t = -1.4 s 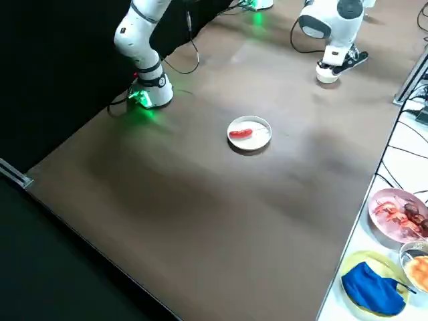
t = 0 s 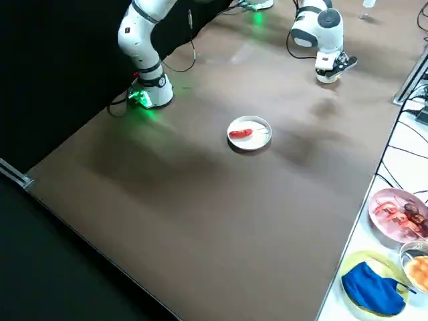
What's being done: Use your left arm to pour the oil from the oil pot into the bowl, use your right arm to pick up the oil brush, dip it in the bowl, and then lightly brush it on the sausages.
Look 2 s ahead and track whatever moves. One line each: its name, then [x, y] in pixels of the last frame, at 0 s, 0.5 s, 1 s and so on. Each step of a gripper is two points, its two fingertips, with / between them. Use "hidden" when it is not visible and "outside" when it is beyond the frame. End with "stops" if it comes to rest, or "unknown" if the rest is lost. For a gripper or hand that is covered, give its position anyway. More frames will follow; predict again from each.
robot's right gripper: [331, 75]/[334, 73] [316, 74]/[333, 66] [313, 71]/[332, 59] [299, 75]/[315, 59] [295, 58]/[307, 43]

